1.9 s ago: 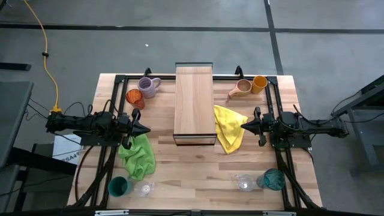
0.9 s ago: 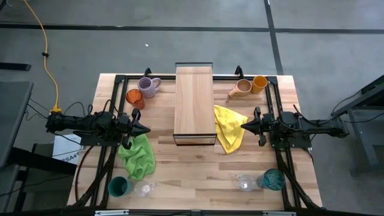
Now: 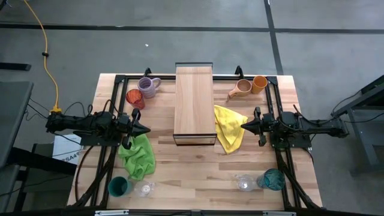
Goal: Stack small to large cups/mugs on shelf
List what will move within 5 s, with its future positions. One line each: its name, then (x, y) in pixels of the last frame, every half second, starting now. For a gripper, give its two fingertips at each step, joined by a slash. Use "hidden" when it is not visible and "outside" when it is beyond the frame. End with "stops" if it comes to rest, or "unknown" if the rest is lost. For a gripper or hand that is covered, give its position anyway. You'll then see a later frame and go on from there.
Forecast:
robot's left gripper: (150, 131)/(150, 131) (150, 131)/(150, 131) (150, 131)/(150, 131) (150, 131)/(150, 131) (150, 131)/(150, 131) (137, 120)/(137, 120) (145, 102)/(144, 105) (157, 90)/(158, 98) stops
robot's right gripper: (241, 126)/(241, 126) (242, 124)/(242, 124) (265, 97)/(264, 96) (248, 82)/(252, 77) (239, 87)/(244, 82) (238, 88)/(243, 83) (238, 88)/(243, 83) (237, 91)/(241, 85) (237, 100)/(240, 93) (264, 149)/(265, 140) (273, 168)/(272, 158)

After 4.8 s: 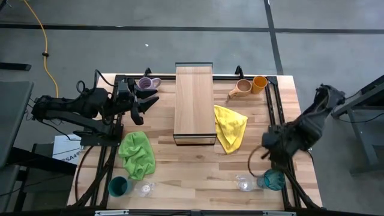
translucent teal tumbler: (271, 180) (271, 180) (271, 180) (271, 180) (268, 170) (256, 147) (237, 125) (219, 102) (214, 102) (214, 104) (214, 95)
robot's left gripper: (158, 91)/(159, 97) (158, 92)/(159, 98) (158, 92)/(159, 97) (158, 92)/(159, 97) (158, 92)/(159, 97) (158, 92)/(159, 97) (158, 91)/(160, 97) (169, 99)/(170, 105) (172, 96)/(173, 103) (176, 94)/(176, 100) (176, 93)/(176, 100)
robot's right gripper: (270, 159)/(270, 149) (274, 176)/(272, 165) (272, 176)/(271, 165) (272, 170)/(272, 170) (274, 161)/(274, 161) (261, 130)/(261, 130) (258, 88)/(258, 88) (231, 91)/(231, 91) (224, 96)/(224, 96) stops

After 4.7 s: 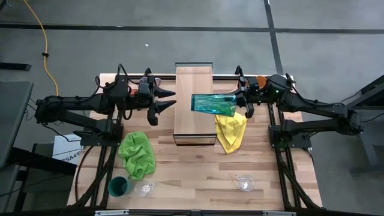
translucent teal tumbler: (214, 104) (214, 89) (214, 74) (213, 67) (212, 66) (212, 66) (212, 67) (212, 67) (212, 68) (209, 66) (206, 63)
robot's right gripper: (223, 97)/(223, 97) (223, 95)/(223, 95) (223, 67)/(223, 67) (223, 68)/(223, 68) (220, 65)/(221, 65) (220, 65)/(220, 65) (220, 65)/(220, 65) (220, 65)/(220, 65) (218, 65)/(220, 64) (214, 59)/(217, 59) (212, 56)/(215, 56)

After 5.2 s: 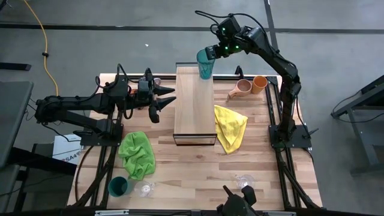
robot's left gripper: (175, 90)/(176, 97) (175, 90)/(176, 97) (175, 90)/(176, 97) (175, 90)/(176, 97) (171, 96)/(172, 102) (167, 99)/(167, 105) (164, 94)/(165, 100) (164, 93)/(165, 99) (167, 106)/(168, 117) (140, 153)/(138, 163) (123, 171)/(121, 182)
robot's right gripper: (212, 55)/(214, 54) (210, 50)/(213, 49) (223, 47)/(225, 45) (246, 78)/(247, 76) (243, 93)/(243, 90) (242, 97)/(242, 94) (242, 97)/(242, 94) (241, 99)/(241, 96) stops

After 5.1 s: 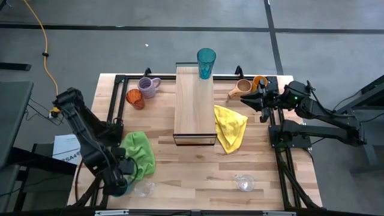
opaque teal cup: (121, 187) (121, 187) (121, 187) (121, 187) (121, 187) (121, 187) (121, 186) (121, 184) (123, 177) (129, 167) (161, 145)
robot's left gripper: (122, 171)/(120, 182) (123, 171)/(121, 182) (123, 172)/(121, 183) (123, 172)/(121, 183) (123, 171)/(121, 181) (123, 171)/(122, 181) (122, 171)/(121, 182) (122, 175)/(121, 176) (118, 171)/(118, 171) (120, 159)/(120, 159) (159, 146)/(159, 146)

